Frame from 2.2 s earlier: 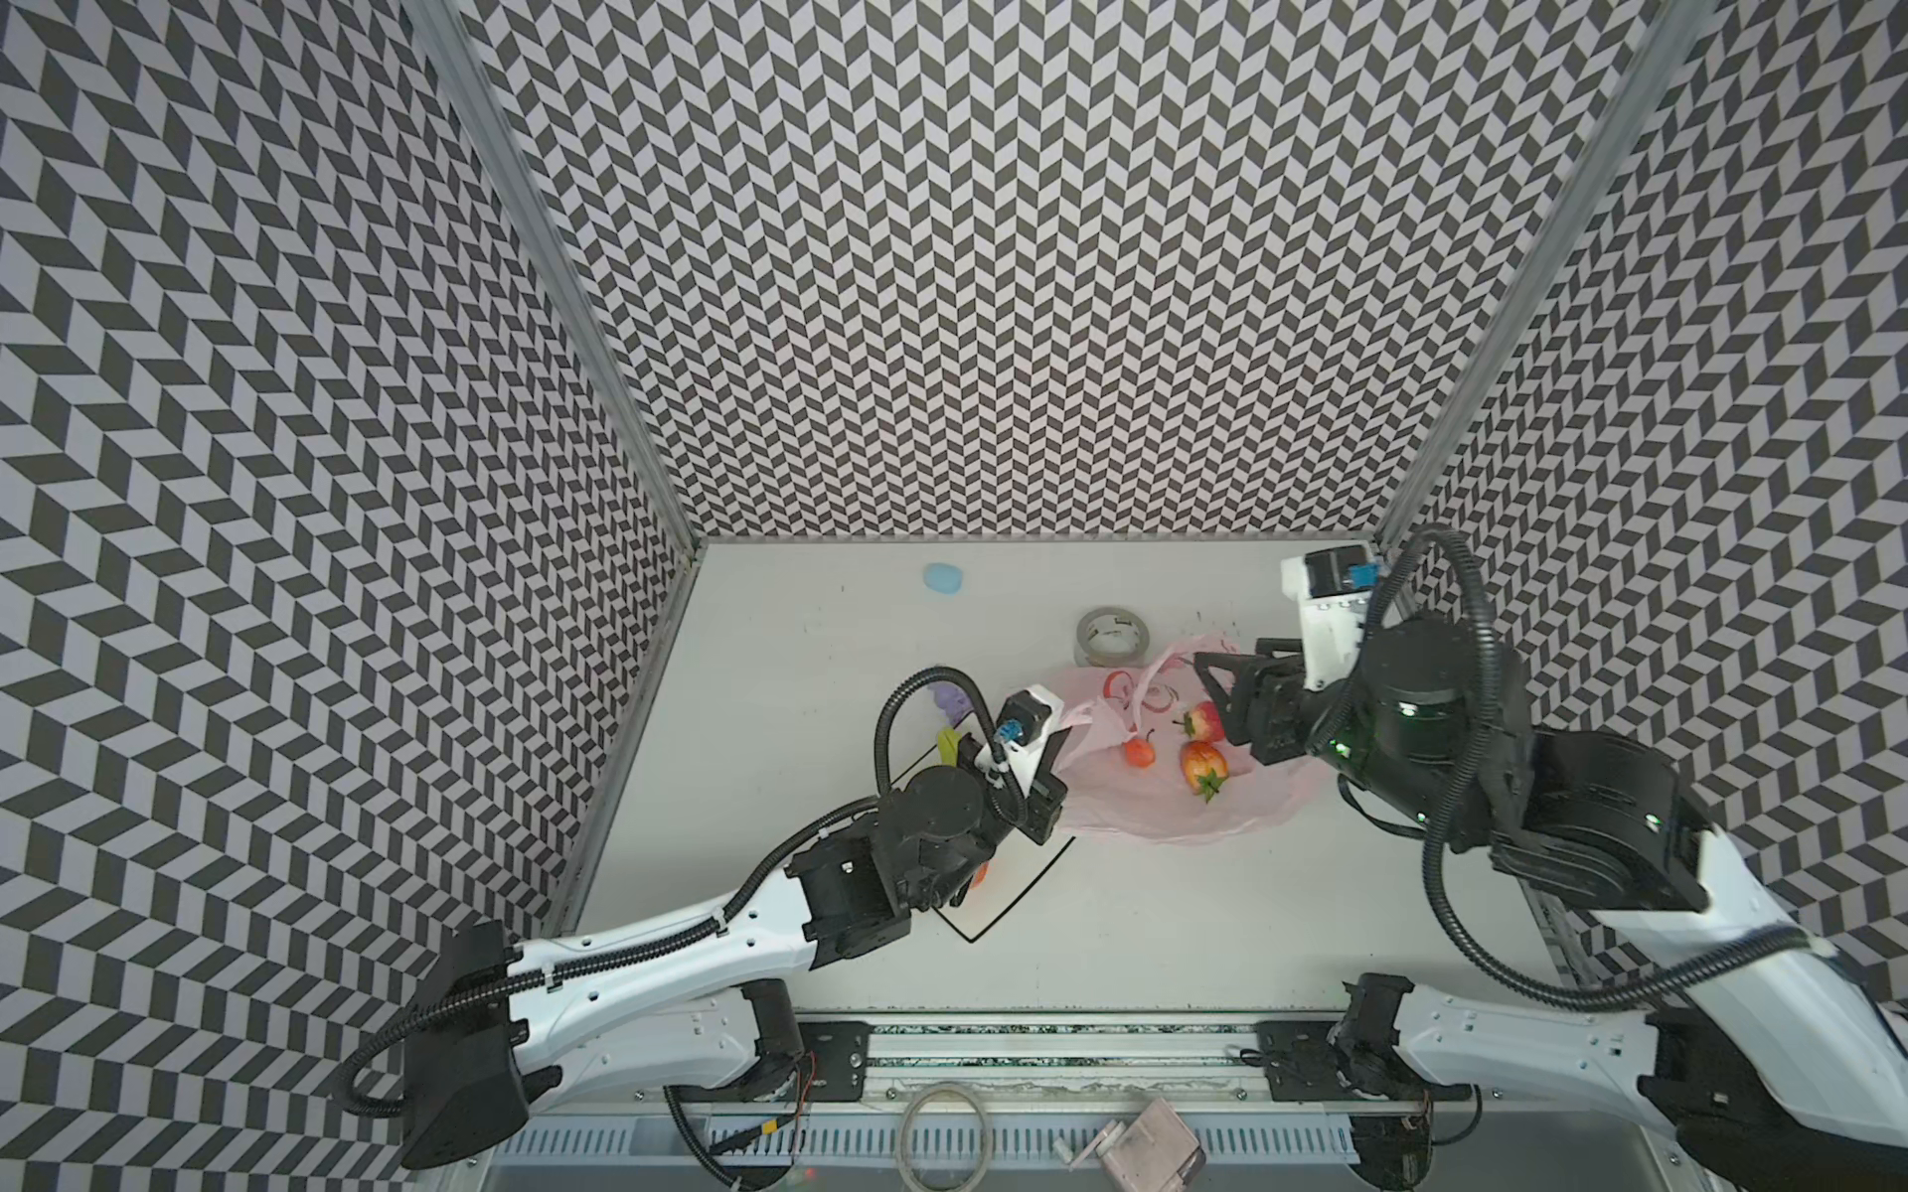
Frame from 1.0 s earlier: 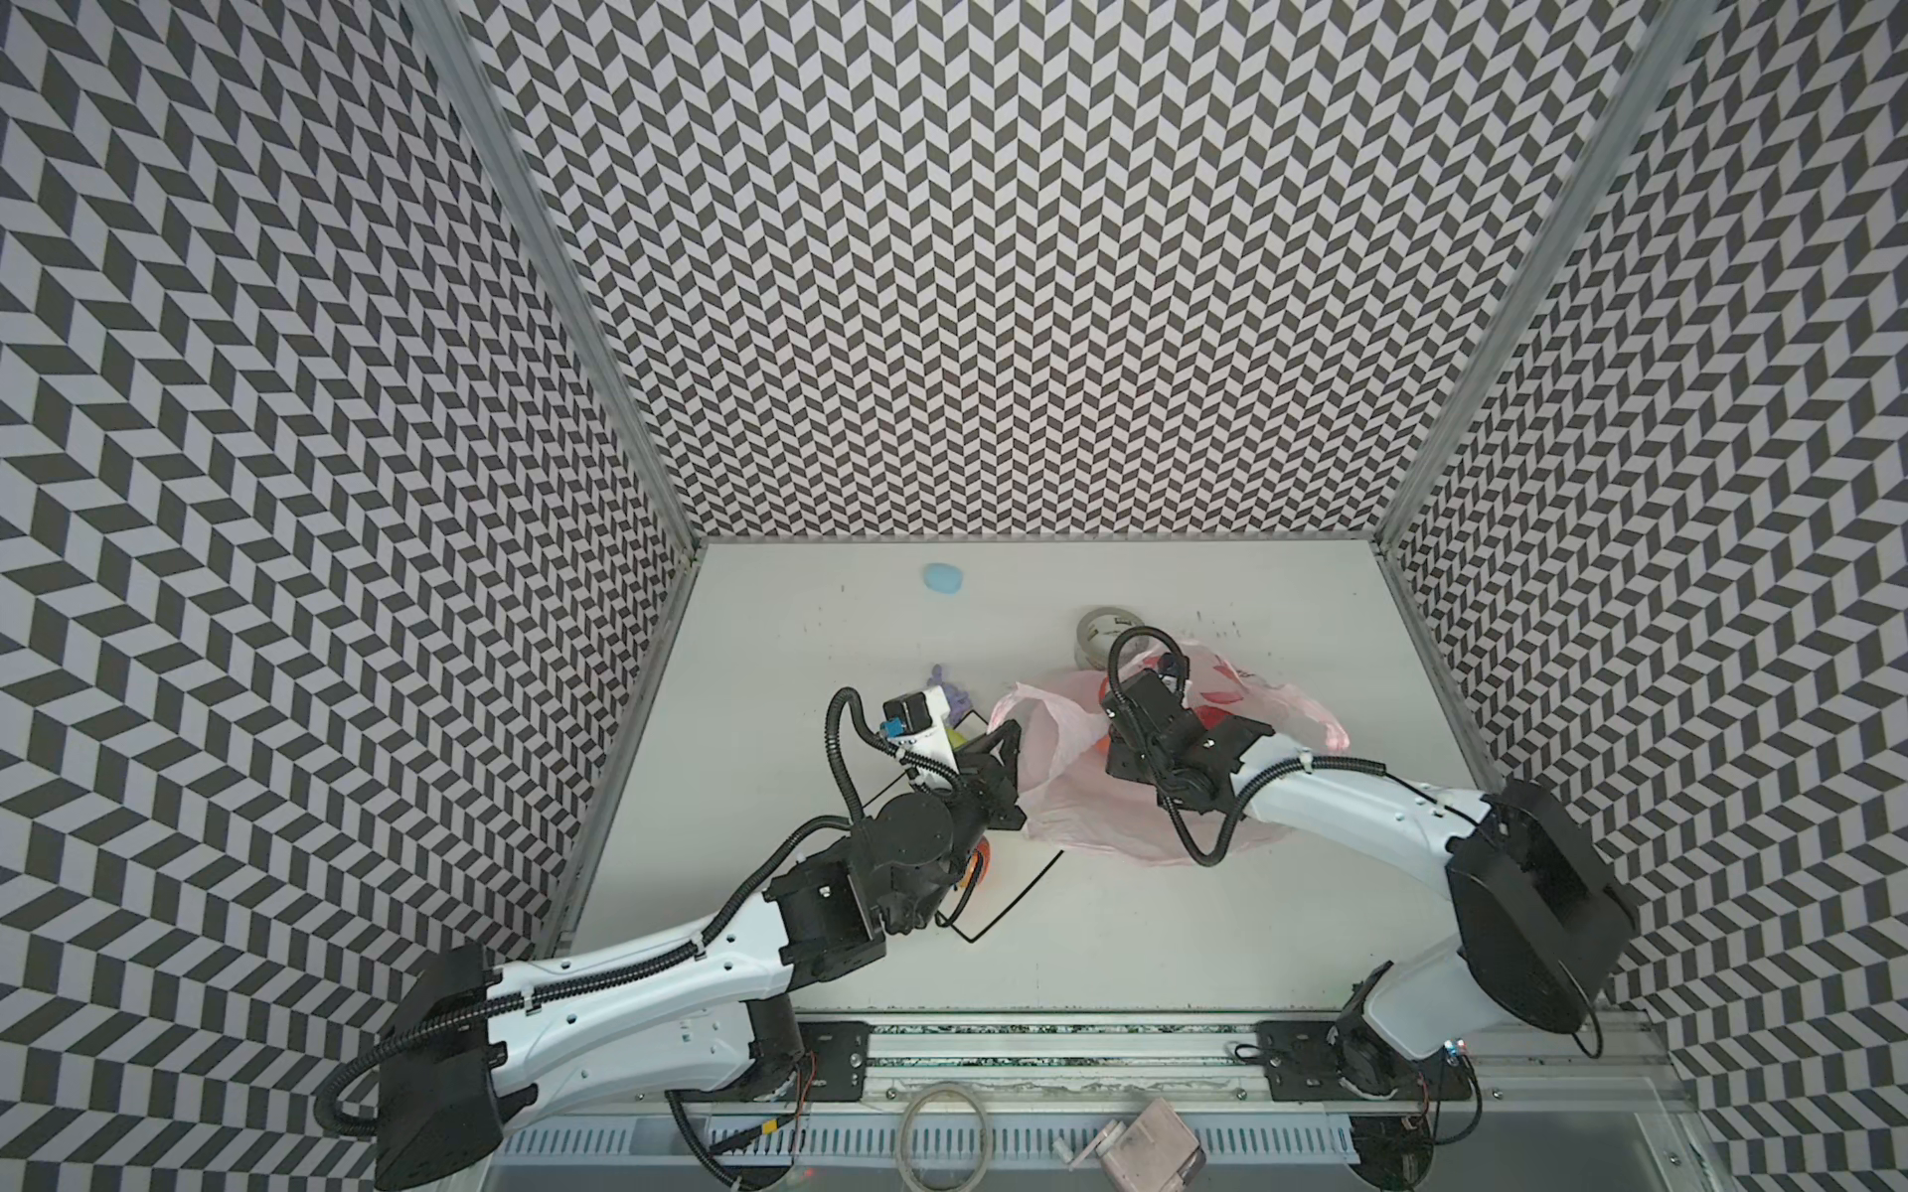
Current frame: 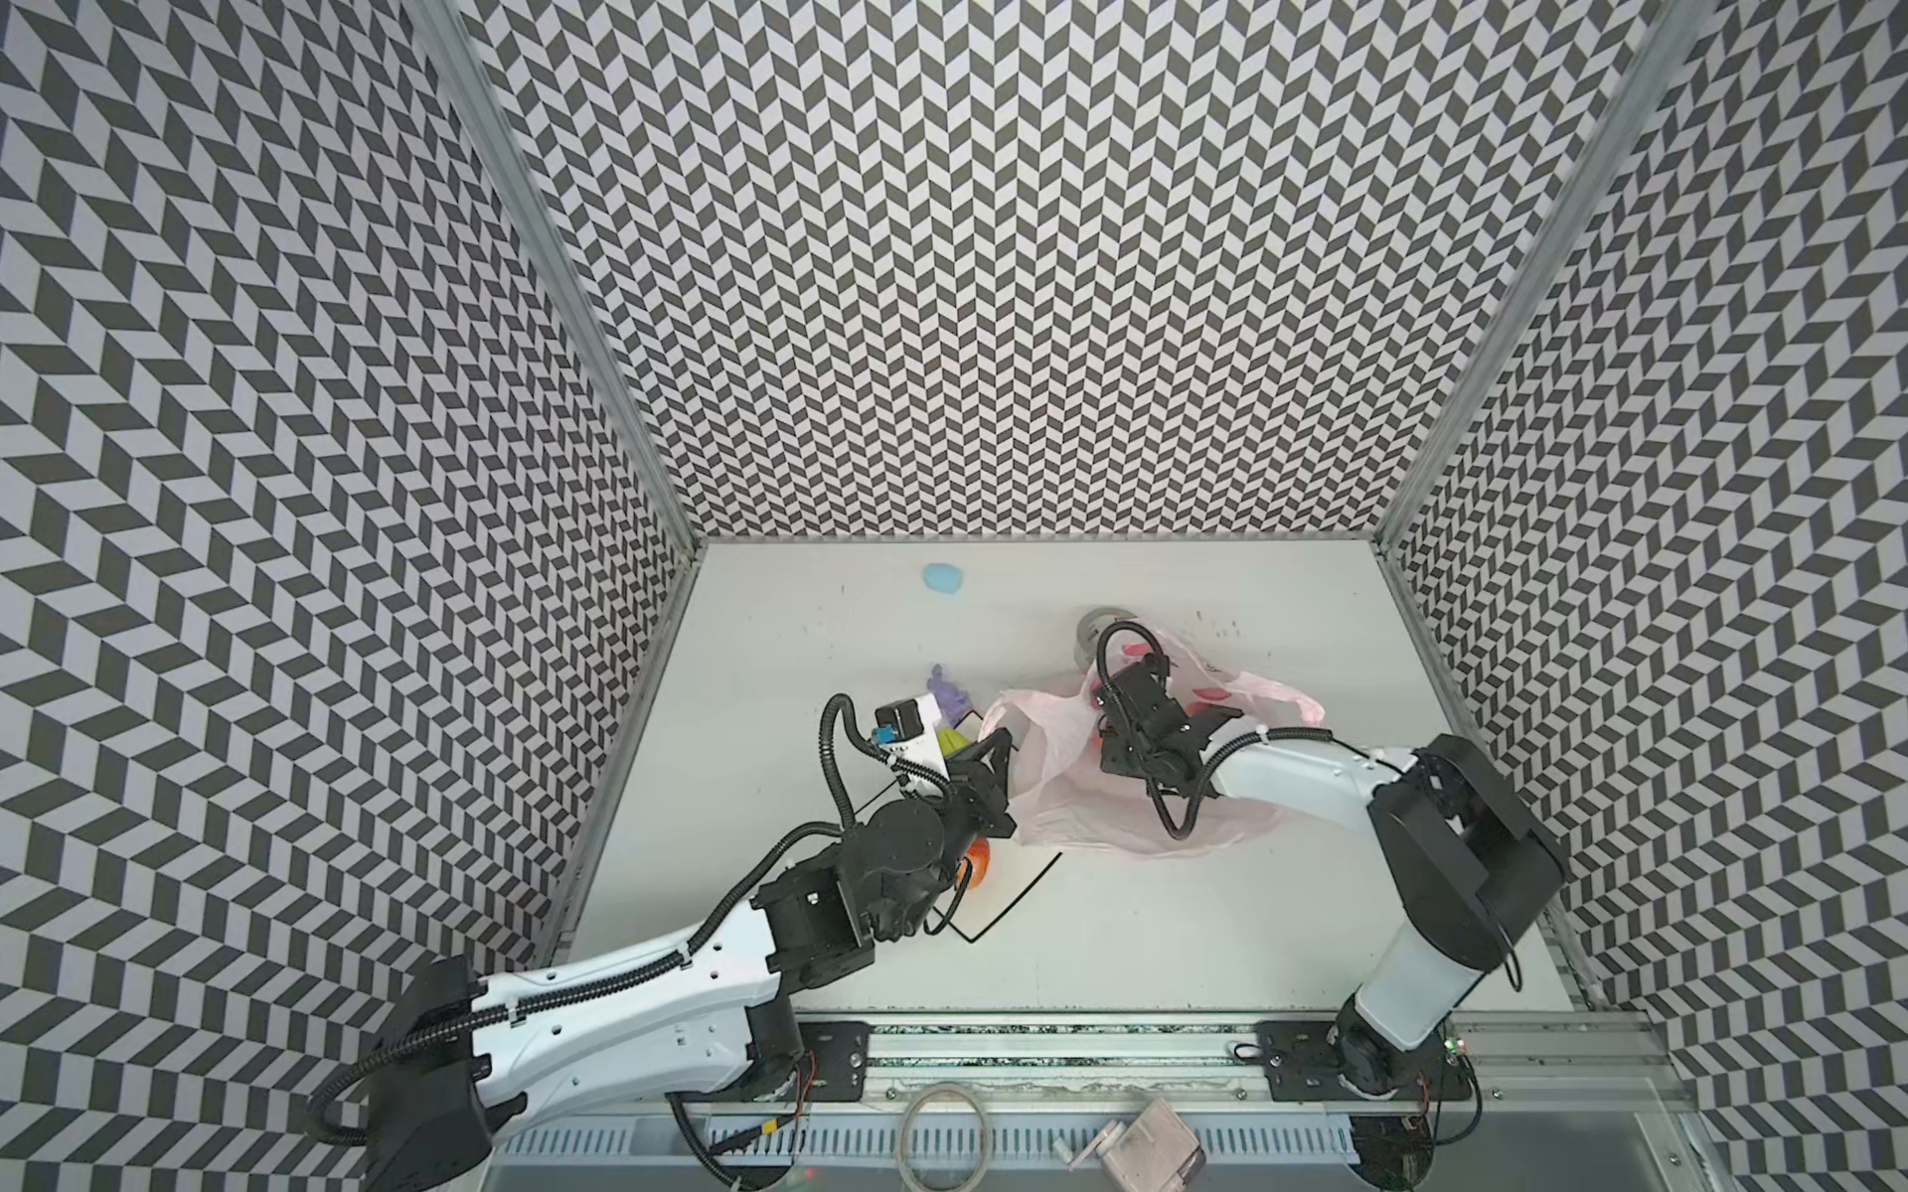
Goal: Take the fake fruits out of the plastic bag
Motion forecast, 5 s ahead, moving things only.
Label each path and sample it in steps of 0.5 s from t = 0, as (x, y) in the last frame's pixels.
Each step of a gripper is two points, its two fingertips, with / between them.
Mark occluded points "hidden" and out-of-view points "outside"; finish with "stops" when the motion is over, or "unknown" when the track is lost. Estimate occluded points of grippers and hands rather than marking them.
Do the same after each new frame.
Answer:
small red fake cherry: (1106, 742) (1142, 724) (1159, 716) (1157, 728) (1081, 872) (1037, 881) (1019, 856) (1014, 842) stops
left gripper: (1005, 727)/(1011, 733) (1002, 718)/(1008, 724) (1013, 703)/(1019, 709) (1024, 692)/(1030, 698) (1020, 681)/(1026, 687) stops
right gripper: (1109, 724)/(1103, 757) (1130, 715)/(1127, 736) (1155, 705)/(1139, 726) (1155, 712)/(1133, 744) (1081, 852)/(1065, 893) (1039, 863)/(1019, 894) (1037, 847)/(1009, 876) (1051, 843)/(1012, 880) (1079, 858)/(1046, 921) (1149, 775)/(1116, 818) (1117, 735)/(1111, 785)

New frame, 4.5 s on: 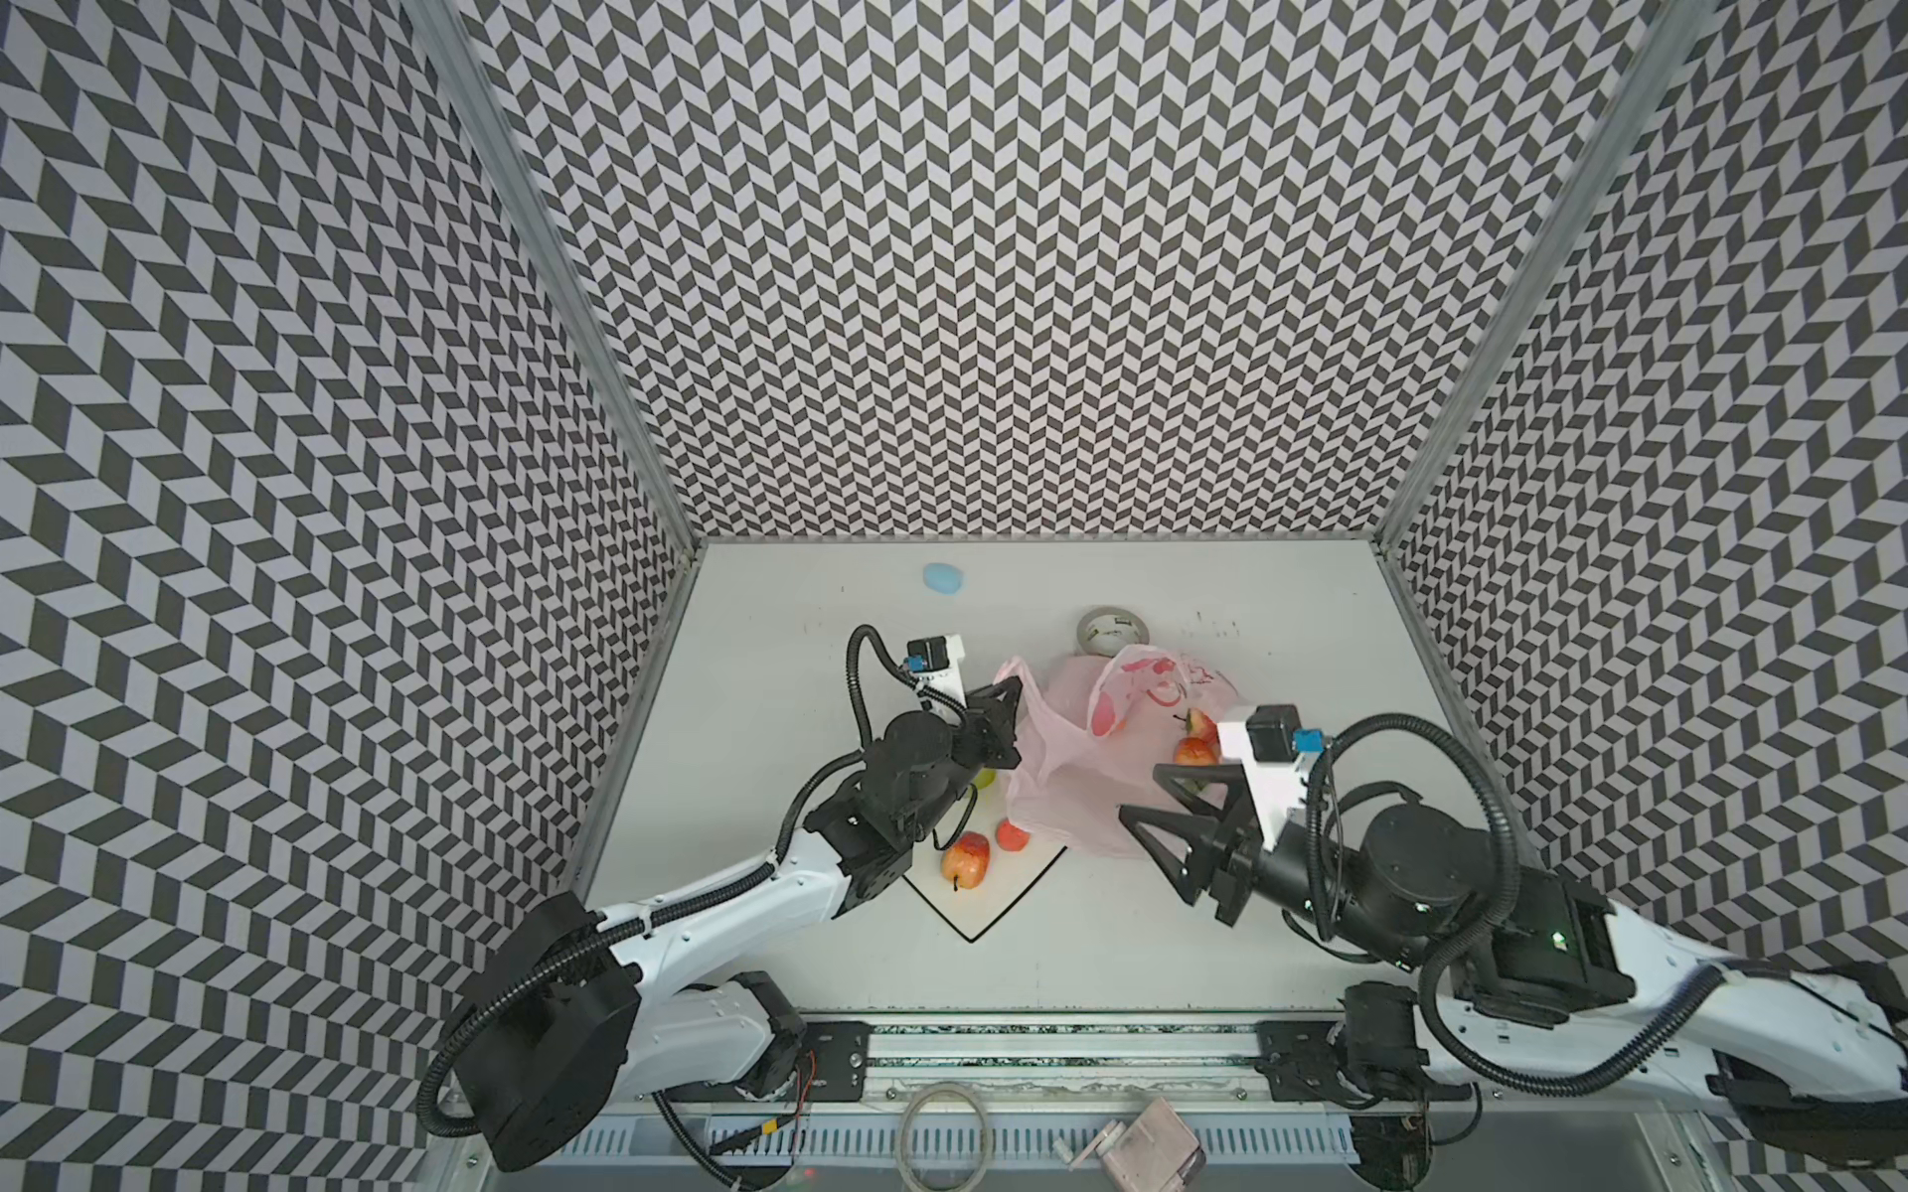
pink plastic bag: (1145, 751) (1145, 751) (1150, 745) (1157, 742) (1157, 742) (1162, 734) (1196, 744) (1187, 742) (1198, 742) (1194, 735) (1184, 735)
red-yellow fake strawberry: (1196, 763) hidden hidden (1207, 766) hidden hidden hidden hidden (1184, 709) (1170, 721) (1153, 755)
left gripper: (1017, 676)/(1022, 682) (1017, 676)/(1022, 682) (1014, 668)/(1020, 674) (1023, 668)/(1029, 673) (1025, 668)/(1031, 673) (1023, 665)/(1029, 671) (1053, 731)/(1059, 737) (1047, 742)/(1053, 748) (1041, 734)/(1047, 740) (1050, 696)/(1056, 702) (1055, 674)/(1061, 680)
right gripper: (1154, 769)/(1121, 811) (1115, 732)/(1110, 783) (1098, 730)/(1098, 775) (1118, 687)/(1137, 737) (1090, 709)/(1098, 757) (1140, 710)/(1143, 757) (1187, 701)/(1178, 751) (1176, 700)/(1169, 745) (1183, 698)/(1169, 737) (1177, 709)/(1150, 738) (1166, 738)/(1130, 778)

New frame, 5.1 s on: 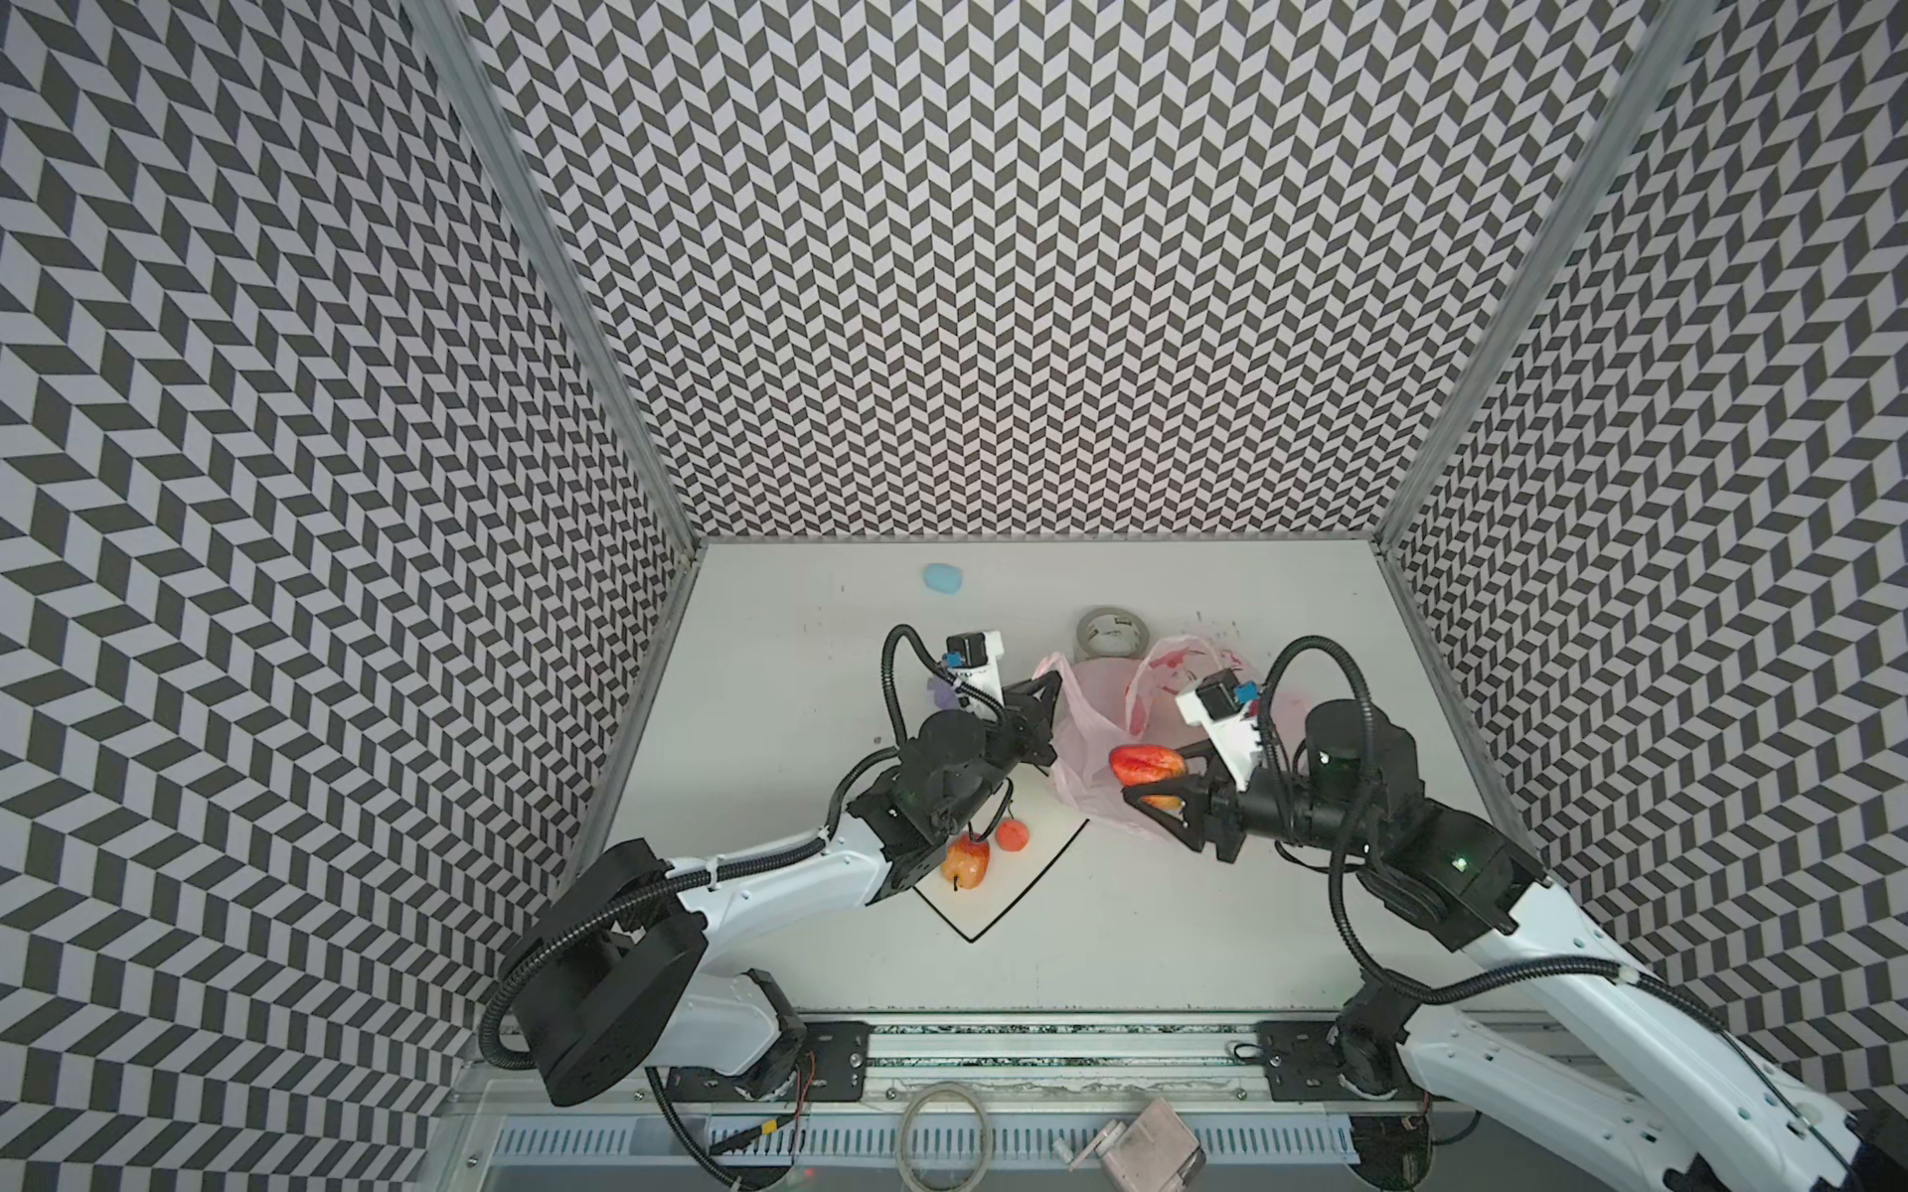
red-yellow fake strawberry: (1148, 766) (1053, 888) (1026, 866) (1010, 846) stops
right gripper: (1163, 748)/(1124, 793) (1065, 862)/(1037, 918) (1038, 843)/(1015, 886) (1028, 825)/(1005, 864) (1048, 824)/(1019, 866) (1068, 823)/(1032, 867) (1106, 772)/(1071, 805) (1121, 729)/(1111, 777) (1132, 699)/(1117, 749) (1128, 695)/(1113, 738) (1120, 700)/(1105, 737)

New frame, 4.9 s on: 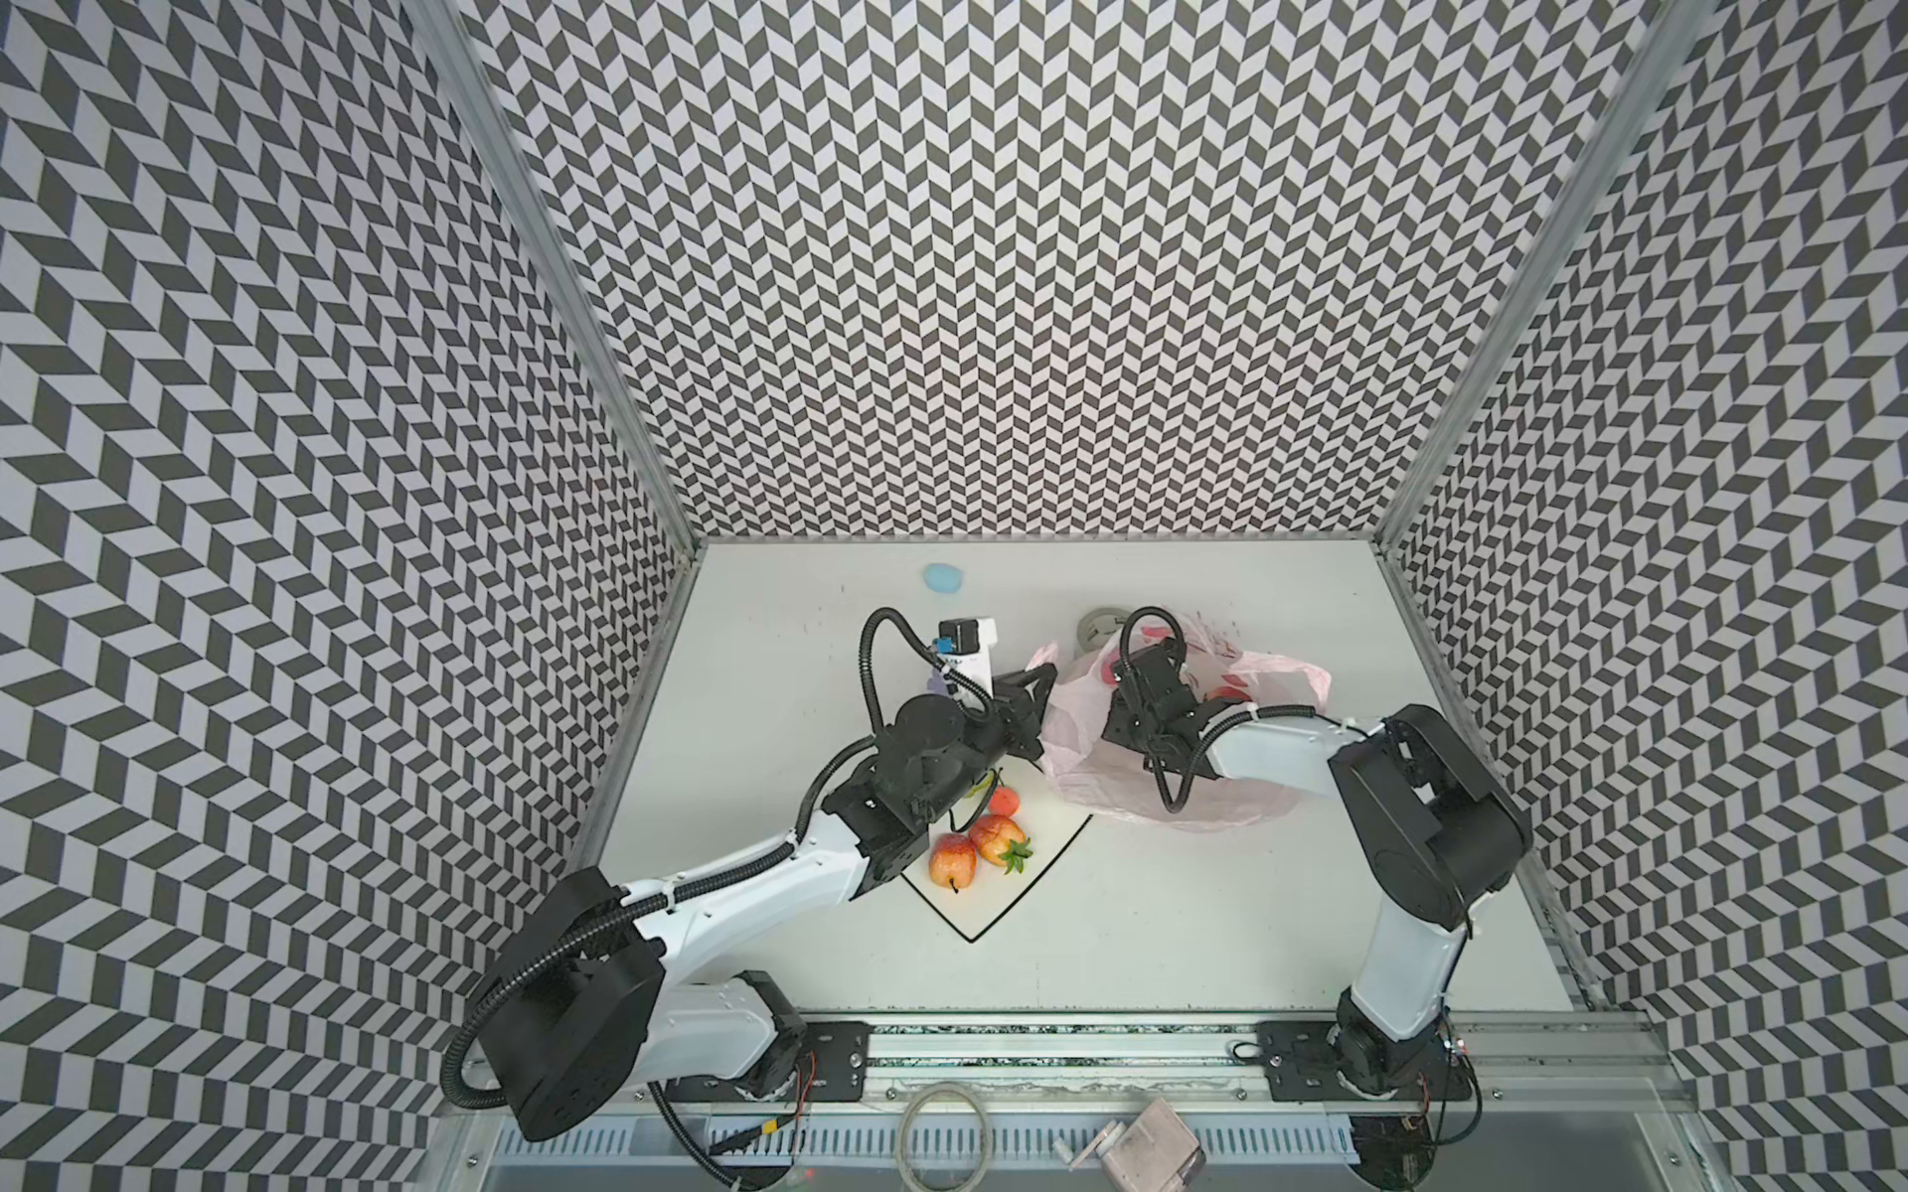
small fake peach: hidden hidden hidden (1163, 739) (1173, 732) (1101, 844) (1041, 921) (1003, 899) (990, 870) stops
right gripper: (1118, 697)/(1103, 736) (1127, 709)/(1115, 739) (1152, 721)/(1137, 745) (1169, 727)/(1143, 746) (1184, 720)/(1152, 748) (1110, 826)/(1086, 870) (1050, 901)/(1029, 941) (1013, 882)/(992, 915) (1006, 857)/(985, 893) (1026, 831)/(993, 869) (1129, 744)/(1086, 786)

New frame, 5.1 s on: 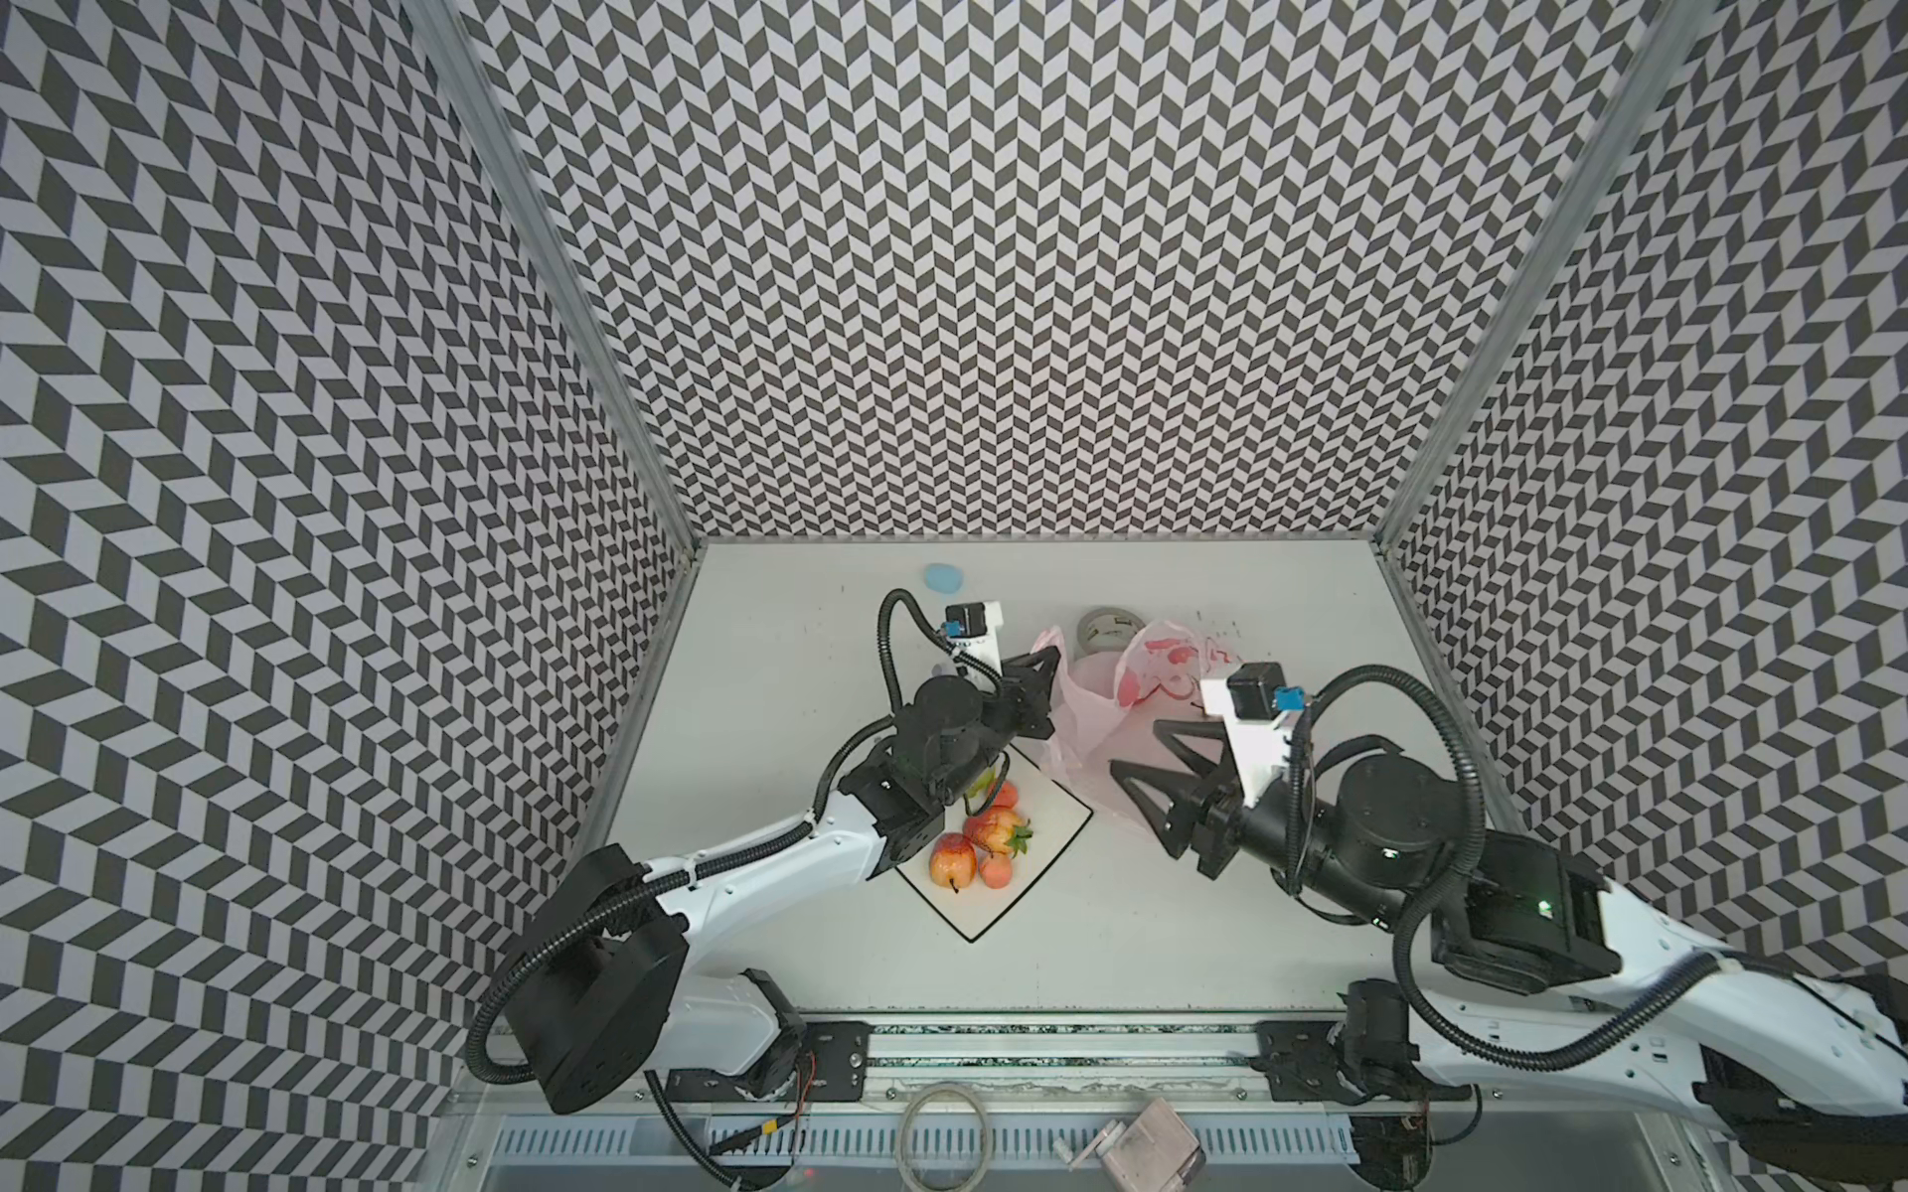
pink plastic bag: (1178, 733) (1178, 740) (1179, 744) (1187, 739) (1202, 726) (1211, 719) (1215, 712) (1214, 711) (1216, 718) (1221, 747) (1215, 742)
left gripper: (1052, 647)/(1058, 653) (1054, 646)/(1060, 652) (1058, 644)/(1064, 650) (1059, 645)/(1065, 651) (1064, 654)/(1070, 660) (1078, 680)/(1084, 686) (1090, 703)/(1096, 709) (1087, 699)/(1093, 705) (1085, 691)/(1091, 697) (1079, 666)/(1085, 672) (1076, 662)/(1082, 668)
right gripper: (1154, 724)/(1109, 766) (1146, 662)/(1156, 714) (1124, 668)/(1124, 713) (1125, 690)/(1110, 727) (1174, 683)/(1159, 727) (1195, 668)/(1181, 710) (1208, 657)/(1198, 695) (1209, 672)/(1198, 708) (1207, 694)/(1192, 727) (1194, 715)/(1175, 732) (1192, 738)/(1168, 753)

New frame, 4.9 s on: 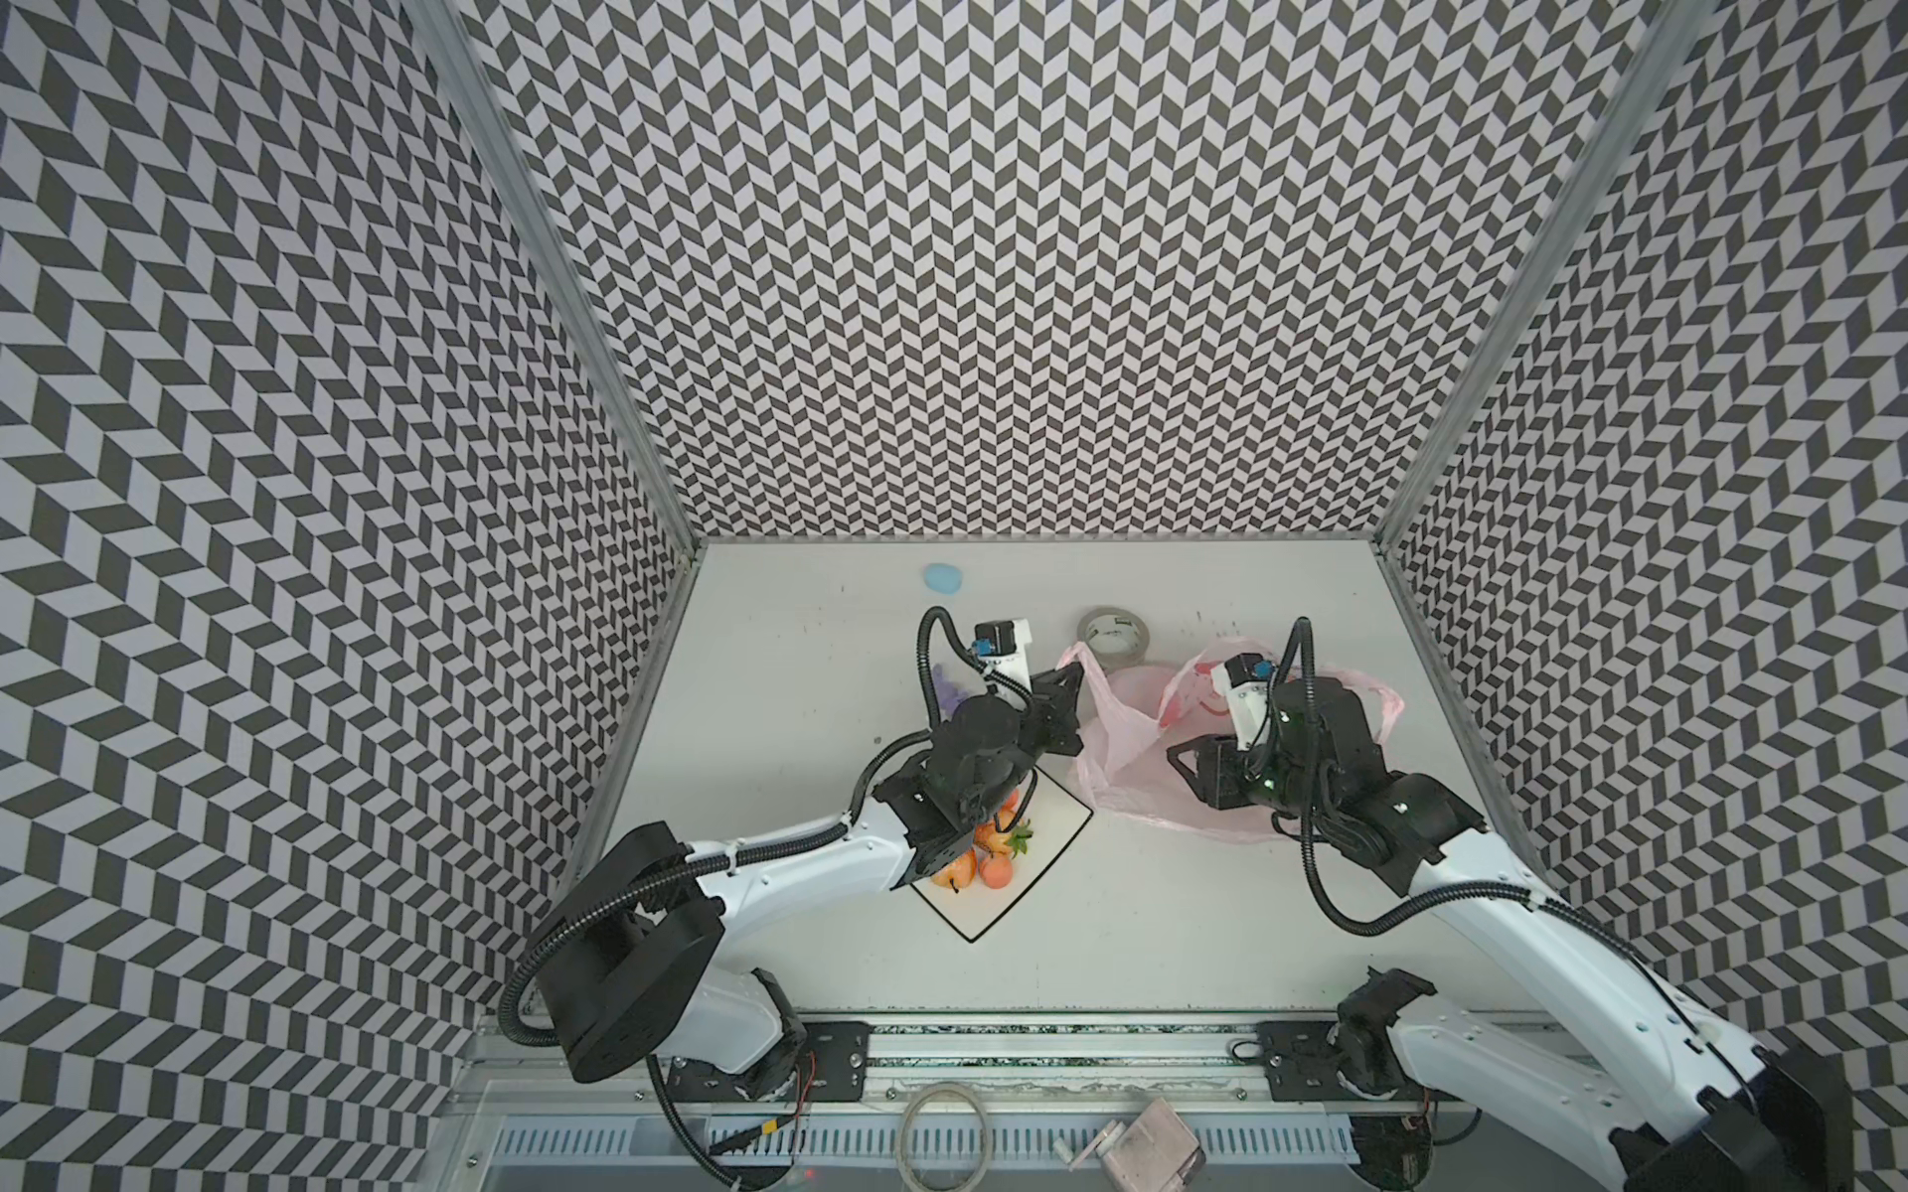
pink plastic bag: (1216, 742) (1207, 742) (1226, 739) (1258, 754) (1276, 748) (1258, 742) (1258, 736) (1216, 718) (1204, 724) (1204, 749) (1198, 757)
left gripper: (1076, 662)/(1082, 668) (1076, 662)/(1082, 668) (1087, 672)/(1093, 678) (1118, 736)/(1124, 742) (1145, 796)/(1148, 805) (1151, 825)/(1154, 834) (1148, 819)/(1151, 828) (1160, 825)/(1163, 834) (1154, 802)/(1172, 849) (1184, 763)/(1202, 777) (1240, 793)/(1255, 822)
right gripper: (1189, 736)/(1166, 751) (1201, 748)/(1178, 763) (1215, 727)/(1196, 750) (1246, 721)/(1225, 748) (1285, 709)/(1261, 727) (1300, 697)/(1279, 718) (1303, 685)/(1279, 706) (1267, 685)/(1246, 706) (1252, 691)/(1231, 712) (1241, 725)/(1223, 748) (1252, 709)/(1237, 736)

